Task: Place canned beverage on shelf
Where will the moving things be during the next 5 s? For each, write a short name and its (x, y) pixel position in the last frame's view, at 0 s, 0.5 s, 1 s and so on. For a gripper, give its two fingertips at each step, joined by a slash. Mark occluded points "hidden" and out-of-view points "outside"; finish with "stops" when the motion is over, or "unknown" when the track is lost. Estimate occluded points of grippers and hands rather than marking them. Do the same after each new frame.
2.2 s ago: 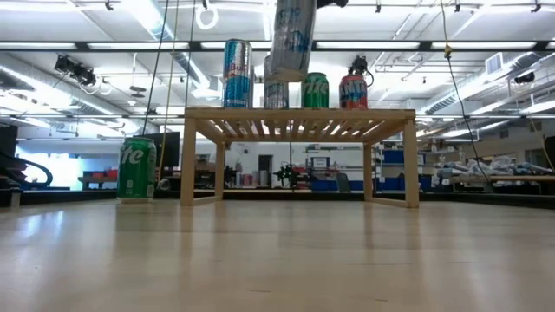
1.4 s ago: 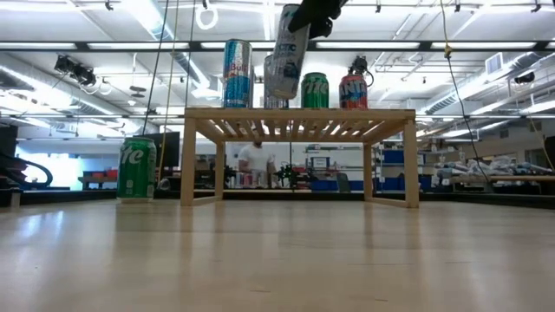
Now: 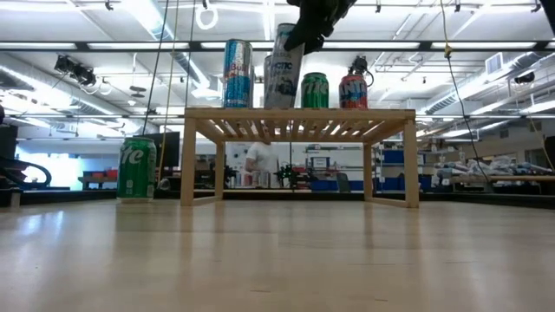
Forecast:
robot's right gripper: (286, 45)/(285, 57) (280, 39)/(280, 53) (279, 42)/(280, 54) (275, 39)/(277, 51) (274, 26)/(276, 39) (279, 20)/(292, 31) (275, 21)/(296, 31) (276, 20)/(300, 34) (271, 32)/(296, 45) stops

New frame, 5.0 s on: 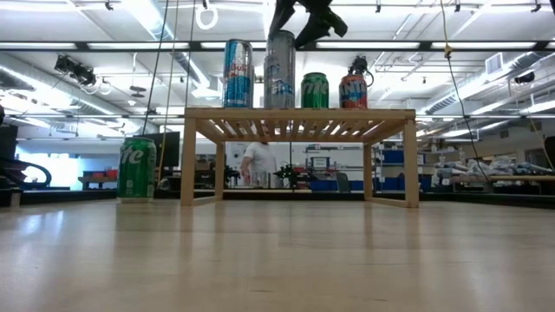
robot's left gripper: outside outside outside outside outside outside outside outside outside outside (162, 38)/(188, 23)
robot's right gripper: (271, 35)/(293, 47) (269, 35)/(286, 47) (269, 29)/(280, 42) (271, 33)/(281, 47) (273, 34)/(284, 50) (275, 20)/(285, 37) outside outside outside outside outside

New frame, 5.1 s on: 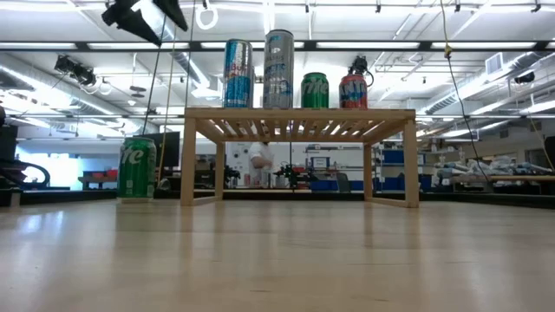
robot's left gripper: (162, 44)/(187, 29) (135, 86)/(164, 87) (127, 113)/(155, 118) (132, 125)/(160, 129) (126, 135)/(154, 140) (124, 136)/(153, 139) (125, 144)/(153, 147) (128, 145)/(153, 148) (124, 144)/(147, 147) (126, 144)/(143, 146) (120, 142)/(136, 144)

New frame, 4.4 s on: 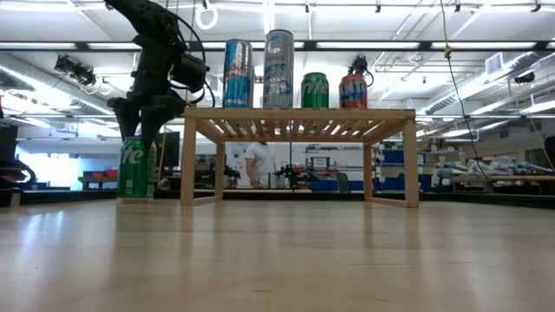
green Sprite can: (137, 170) (133, 170) (128, 168) stops
robot's left gripper: (127, 144)/(145, 147) (123, 143)/(138, 145) (117, 139)/(131, 140) (117, 136)/(133, 136) (116, 135)/(125, 135) (121, 126)/(130, 126) (119, 122)/(129, 121) (129, 122)/(137, 121) (144, 123)/(152, 121) (149, 123)/(158, 121) (149, 123)/(159, 122)

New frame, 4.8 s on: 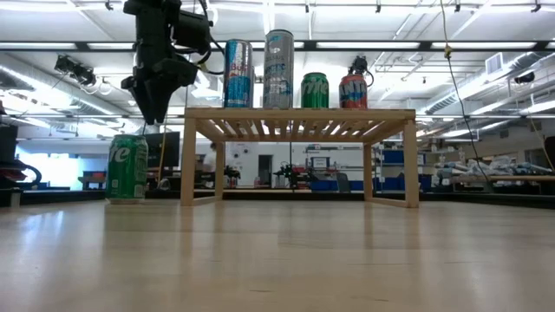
green Sprite can: (127, 169) (127, 169) (127, 169) (127, 169) (127, 169) (125, 169) (119, 168) (112, 168) (107, 168) (112, 168) (115, 168)
robot's left gripper: (151, 123)/(160, 122) (131, 122)/(150, 122) (127, 138)/(148, 137) (120, 152)/(142, 150) (116, 160)/(139, 158) (121, 159)/(141, 157) (116, 159)/(133, 156) (112, 159)/(129, 156) (106, 158)/(118, 154) (114, 159)/(124, 155) (116, 159)/(125, 155)

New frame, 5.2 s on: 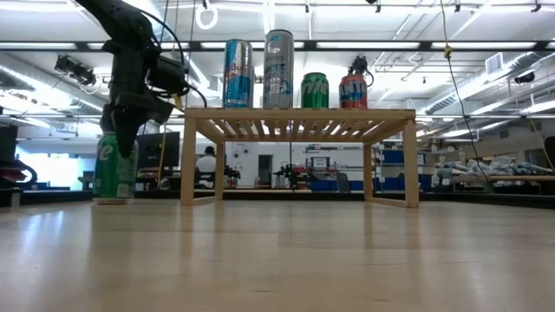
green Sprite can: (115, 168) (116, 168) (116, 168) (116, 168) (119, 168) (121, 169) (124, 169) stops
robot's left gripper: (117, 159)/(126, 155) (118, 159)/(127, 155) (118, 159)/(127, 155) (118, 159)/(127, 155) (119, 159)/(127, 155) (119, 159)/(128, 155) (125, 160)/(136, 156) (126, 160)/(137, 156) (128, 160)/(140, 156) (121, 160)/(131, 155) (126, 160)/(137, 156)
robot's right gripper: outside outside outside outside/(327, 14) outside/(336, 37) stops

